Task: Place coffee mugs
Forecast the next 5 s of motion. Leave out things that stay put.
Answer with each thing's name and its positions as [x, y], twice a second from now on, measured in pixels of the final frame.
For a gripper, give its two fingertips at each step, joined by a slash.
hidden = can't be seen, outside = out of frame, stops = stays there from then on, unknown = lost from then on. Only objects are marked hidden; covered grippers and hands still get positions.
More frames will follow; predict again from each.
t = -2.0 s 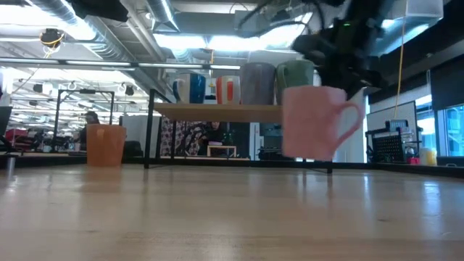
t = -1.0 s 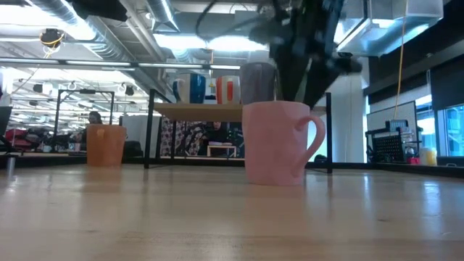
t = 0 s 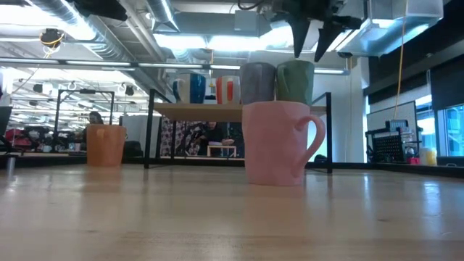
robot's right gripper: [297, 59]/[314, 62] [301, 66]/[317, 68] [313, 71]/[329, 70] [298, 49]/[315, 50] [308, 71]/[324, 70] [312, 75]/[328, 73] [306, 65]/[322, 64] [267, 58]/[283, 62] [271, 67]/[286, 69] [277, 73]/[292, 73] [267, 43]/[282, 47]

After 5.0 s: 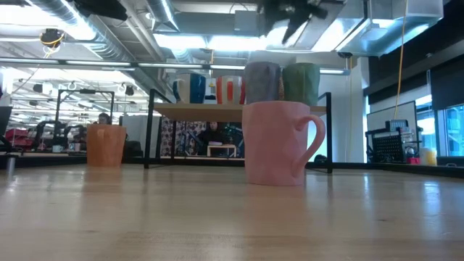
pink mug: [281, 144] [281, 144] [280, 144] [279, 144] [271, 138] [240, 111] [216, 87] [217, 77] [218, 68] [219, 65] [221, 72]
robot's left gripper: [127, 18]/[126, 13] [128, 18]/[125, 11] [130, 31]/[126, 24] [127, 37]/[122, 29] [124, 36]/[119, 27] [116, 18]/[109, 7] [91, 4]/outside outside [82, 5]/outside stops
robot's right gripper: [267, 43]/[282, 47] [264, 15]/[283, 32] [327, 86]/[345, 101] [311, 121]/[326, 130] [295, 155]/[304, 156] [286, 142]/[288, 142] [225, 80]/[226, 81] [221, 40]/[223, 41] [218, 57]/[220, 58] [221, 67]/[222, 68] [227, 77]/[228, 78]

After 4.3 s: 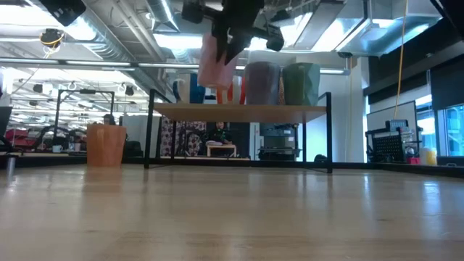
pink mug: [218, 62] [220, 69] [223, 76] [225, 83] stops
orange mug: [106, 145] [106, 145] [106, 145] [106, 145] [106, 145] [106, 145] [106, 145] [106, 145] [106, 145] [104, 145] [95, 125]
robot's left gripper: [82, 5]/outside [83, 6]/outside [83, 6]/outside [83, 6]/outside [84, 6]/outside [108, 39]/[104, 28] [118, 85]/[123, 82] [111, 111]/[117, 112] [112, 128]/[117, 128] [109, 138]/[113, 138] [107, 124]/[108, 124]
robot's right gripper: [220, 62]/[221, 62] [225, 74]/[226, 74] [227, 81]/[230, 82] [219, 86]/[230, 89] [219, 61]/[237, 65] [274, 71]/[294, 72] [360, 151]/[380, 150] [362, 162]/[379, 160] stops

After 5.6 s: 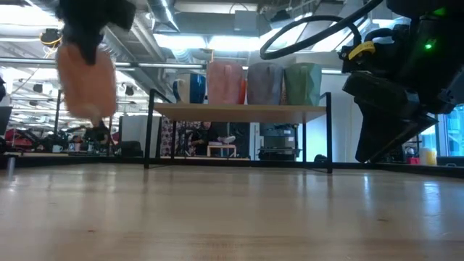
orange mug: [87, 81] [137, 79] [178, 77] [181, 80] stops
robot's left gripper: [90, 70]/[90, 69] [165, 36]/[165, 35] [178, 72]/[178, 72] [184, 77]/[184, 76] [184, 77]/[185, 76] [185, 75]/[186, 74] [183, 13]/[184, 8] [157, 8]/[157, 8] [150, 40]/[150, 39] [141, 61]/[140, 61] [128, 68]/[128, 67]
robot's right gripper: [359, 161]/[373, 157] [358, 162]/[372, 159] [351, 162]/[366, 161] [347, 160]/[363, 160] [347, 160]/[363, 161] [346, 160]/[362, 160] [331, 62]/[339, 70] [314, 9]/[314, 12] outside/[346, 1] [374, 22]/[372, 25] [384, 37]/[381, 40]

